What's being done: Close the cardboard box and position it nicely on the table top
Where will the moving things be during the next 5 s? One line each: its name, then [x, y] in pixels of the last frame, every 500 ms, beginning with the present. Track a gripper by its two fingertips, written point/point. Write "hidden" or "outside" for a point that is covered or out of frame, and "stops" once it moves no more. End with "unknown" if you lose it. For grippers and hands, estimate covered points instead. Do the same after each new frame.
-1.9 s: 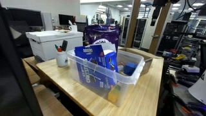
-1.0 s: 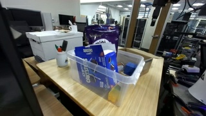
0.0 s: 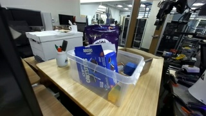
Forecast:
brown cardboard box: [136, 59] [136, 59] [136, 59] [136, 59] [136, 59] [136, 59] [136, 59] [136, 60] [136, 59] [137, 56] [138, 52]
gripper: [157, 30]/[155, 26] [160, 36]/[157, 32] [160, 37]/[157, 33] [162, 44]/[160, 39] [159, 51]/[158, 46] [154, 55]/[153, 50] [151, 58]/[150, 53] [150, 59]/[149, 56] [148, 52]/[148, 51] [148, 44]/[147, 44] [148, 39]/[148, 39]

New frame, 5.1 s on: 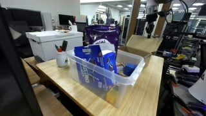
brown cardboard box: [139, 51] [144, 50] [144, 54] [142, 58] stops
gripper: [149, 38]/[149, 38] [153, 34]/[153, 34] [153, 39]/[153, 39] [152, 34]/[152, 35] [155, 35]/[154, 38] [157, 38]/[154, 39] [153, 43]/[151, 41] [153, 46]/[153, 43] [152, 47]/[152, 43] [154, 45]/[154, 40] [149, 47]/[149, 43]

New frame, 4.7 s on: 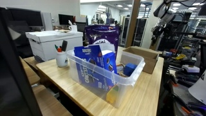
brown cardboard box: [142, 59] [142, 59] [142, 59] [142, 59] [142, 59] [142, 56] [142, 52] [142, 50] [143, 48] [144, 47] [146, 47]
gripper: [152, 46]/[152, 40] [148, 49]/[147, 46] [147, 53]/[146, 49] [147, 53]/[146, 47] [146, 55]/[145, 48] [144, 52]/[143, 49] [142, 47]/[142, 46] [142, 45]/[142, 46] [140, 42]/[140, 42] [143, 37]/[143, 38] [145, 38]/[145, 39]

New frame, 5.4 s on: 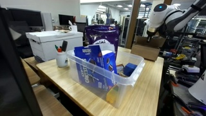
brown cardboard box: [147, 48] [147, 52] [148, 54] [149, 56] [149, 57] [150, 58] stops
gripper: [148, 41]/[148, 42] [147, 43]/[147, 44] [150, 48]/[148, 51] [151, 51]/[148, 54] [151, 50]/[147, 53] [151, 51]/[149, 51] [151, 52]/[149, 52] [149, 53]/[148, 53] [149, 56]/[149, 56] [147, 56]/[148, 56] [147, 56]/[147, 56]

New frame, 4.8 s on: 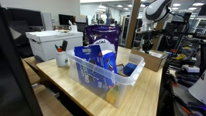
gripper: [147, 56]/[147, 56] [149, 56]/[150, 56] [159, 58]/[160, 58] [165, 56]/[166, 56] [160, 55]/[161, 55] [153, 55]/[154, 55] [147, 52]/[151, 52] [147, 40]/[155, 40] [147, 42]/[150, 43] [147, 45]/[145, 46] [149, 49]/[145, 50]

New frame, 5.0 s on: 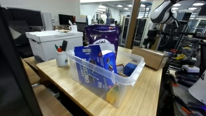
brown cardboard box: [149, 58] [152, 60] [145, 59] [144, 59] [143, 61] [143, 62] stops
gripper: [149, 49]/[145, 50] [151, 51]/[149, 51] [146, 51]/[146, 51] [144, 51]/[143, 51] [140, 52]/[140, 52] [138, 53]/[138, 53] [137, 51]/[137, 52] [137, 45]/[137, 46] [140, 45]/[140, 44] [142, 51]/[142, 51] [136, 56]/[136, 56]

